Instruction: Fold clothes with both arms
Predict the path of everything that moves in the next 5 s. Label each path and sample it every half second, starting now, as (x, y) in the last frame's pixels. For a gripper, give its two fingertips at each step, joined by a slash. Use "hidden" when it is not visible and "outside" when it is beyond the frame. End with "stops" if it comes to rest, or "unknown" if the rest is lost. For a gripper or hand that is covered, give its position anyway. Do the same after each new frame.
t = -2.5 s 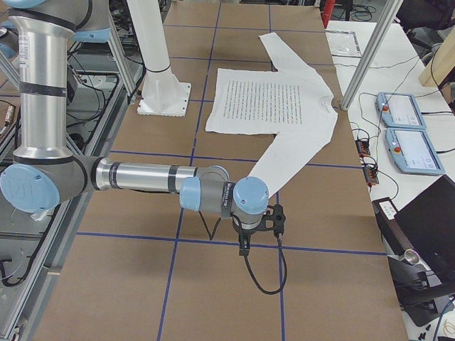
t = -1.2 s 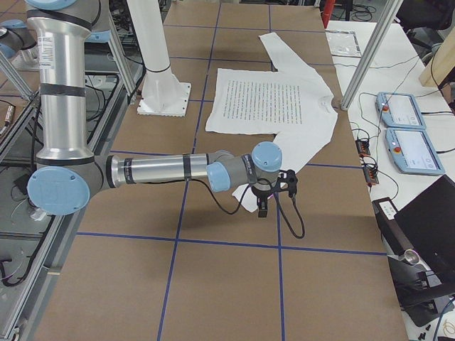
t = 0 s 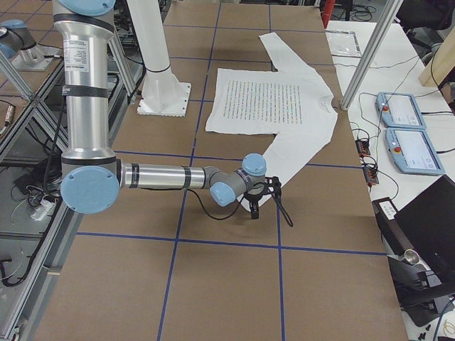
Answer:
white printed long-sleeve shirt: (280, 111) (280, 111) (280, 111) (281, 109) (282, 105) (283, 101) (281, 99) (280, 97) stops
robot's left gripper: outside/(268, 2) outside/(268, 2) outside/(267, 3) outside/(267, 3) outside/(267, 3) outside/(267, 3) outside/(266, 3) outside/(266, 3) outside/(266, 3) outside/(267, 4) (270, 9)/(270, 15)
robot's right gripper: (252, 197)/(254, 216) (254, 200)/(255, 213) (254, 204)/(254, 204) (258, 176)/(258, 176) (281, 125)/(281, 125) (303, 76)/(303, 77) (295, 58)/(295, 59) (284, 68)/(284, 69) (288, 61)/(289, 61) (289, 48)/(293, 57) (286, 49)/(289, 61)

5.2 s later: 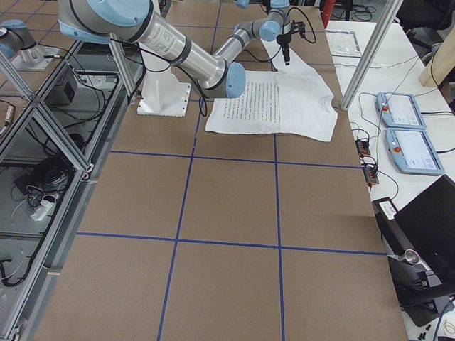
robot's left gripper: (269, 18)/(270, 24) (269, 29)/(271, 35) (269, 30)/(270, 36) (269, 31)/(270, 36) (268, 32)/(269, 38) (268, 34)/(269, 38) (269, 36)/(270, 37) (272, 36)/(272, 36) (285, 37)/(285, 37) (301, 41)/(301, 41) (303, 56)/(304, 56)
robot's right gripper: (285, 53)/(287, 65) (288, 62)/(289, 72) (287, 71)/(288, 82) (285, 73)/(286, 85) (284, 75)/(285, 87) (283, 73)/(285, 86) (283, 74)/(284, 86) (278, 80)/(279, 93) (270, 99)/(271, 112) (262, 122)/(263, 136) (258, 132)/(259, 147)

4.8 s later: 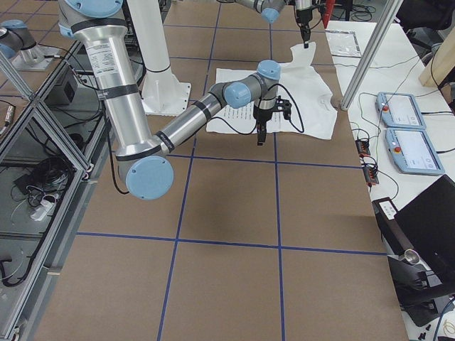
robot's left gripper: (305, 49)/(305, 49) (297, 64)/(297, 64) (288, 73)/(288, 74) (285, 80)/(285, 80) (279, 94)/(279, 94) (274, 105)/(275, 106) (276, 99)/(280, 104) (276, 84)/(279, 89) (260, 59)/(260, 63) (248, 44)/(248, 49) (247, 43)/(247, 47)
robot's right gripper: (259, 129)/(260, 144) (258, 133)/(258, 148) (258, 133)/(258, 148) (258, 133)/(258, 149) (258, 133)/(258, 149) (258, 132)/(259, 147) (259, 129)/(260, 144) (254, 117)/(254, 133) (239, 109)/(237, 124) (220, 109)/(217, 122) (213, 114)/(210, 127)

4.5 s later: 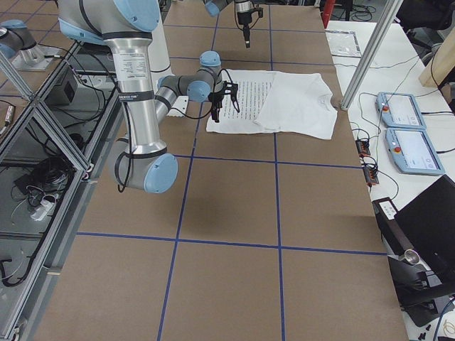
robot's right gripper: (220, 109)/(217, 122) (213, 114)/(210, 127) (212, 120)/(210, 132) (210, 120)/(208, 132) (210, 121)/(208, 133) (211, 122)/(209, 133) stops

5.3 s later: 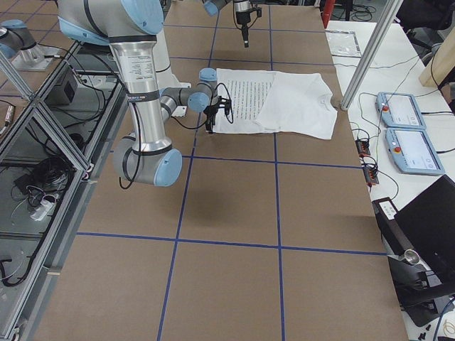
robot's left gripper: (246, 44)/(246, 48) (246, 44)/(246, 48) (246, 44)/(246, 48) (241, 48)/(242, 52) (229, 56)/(231, 61) (225, 66)/(226, 73) (224, 67)/(226, 73) (221, 68)/(223, 75) (220, 69)/(222, 75) stops
robot's right gripper: (213, 125)/(211, 134) (211, 129)/(211, 130) (211, 128)/(211, 128) (212, 119)/(212, 119) (213, 116)/(213, 116) (215, 114)/(214, 115) (215, 113)/(215, 113) stops

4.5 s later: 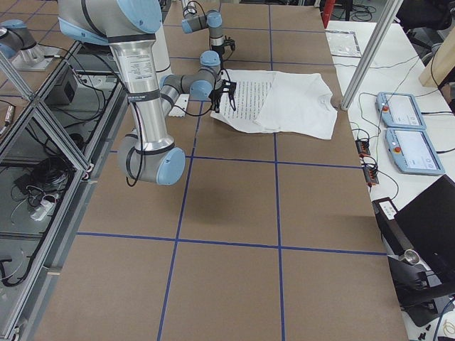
white printed long-sleeve shirt: (279, 102) (278, 101) (278, 101) (273, 100) (258, 98) (242, 97) (244, 96) (249, 95) (254, 96) (258, 97) (260, 98)
robot's left gripper: (220, 70)/(221, 75) (220, 72)/(221, 74) (220, 72)/(220, 72) (215, 67)/(215, 67) (193, 62)/(193, 62) (181, 51)/(181, 52) (194, 50)/(194, 50) (225, 47)/(225, 48) (246, 50)/(246, 50) (261, 54)/(262, 55) (269, 58)/(269, 58)
robot's right gripper: (218, 112)/(218, 112) (218, 112)/(218, 113) (218, 113)/(218, 113) (212, 109)/(212, 109) (192, 103)/(192, 103) (179, 96)/(179, 96) (197, 95)/(197, 95) (227, 94)/(227, 94) (253, 100)/(253, 100) (266, 106)/(266, 106) (273, 112)/(273, 112)

